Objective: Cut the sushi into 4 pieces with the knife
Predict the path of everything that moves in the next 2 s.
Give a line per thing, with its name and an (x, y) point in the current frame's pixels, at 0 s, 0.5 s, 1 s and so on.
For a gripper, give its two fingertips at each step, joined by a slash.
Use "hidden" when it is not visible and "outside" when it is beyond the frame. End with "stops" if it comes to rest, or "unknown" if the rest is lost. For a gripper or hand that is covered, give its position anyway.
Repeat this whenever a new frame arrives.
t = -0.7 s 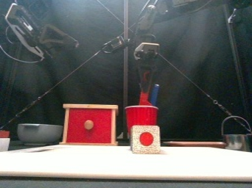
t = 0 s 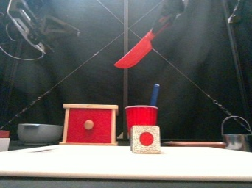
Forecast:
red plastic knife: (140, 49) (141, 51) (143, 54) (141, 56) (141, 57)
blue plastic utensil: (152, 111) (146, 111) (140, 111) stops
robot's left gripper: (78, 34)/(75, 29) (88, 49)/(84, 34) (112, 62)/(111, 49) (116, 61)/(116, 50) (117, 65)/(117, 54)
robot's right gripper: (153, 31)/(153, 31) (165, 36)/(165, 37) (168, 44)/(168, 45) (166, 44)/(166, 45) (166, 45)/(166, 46)

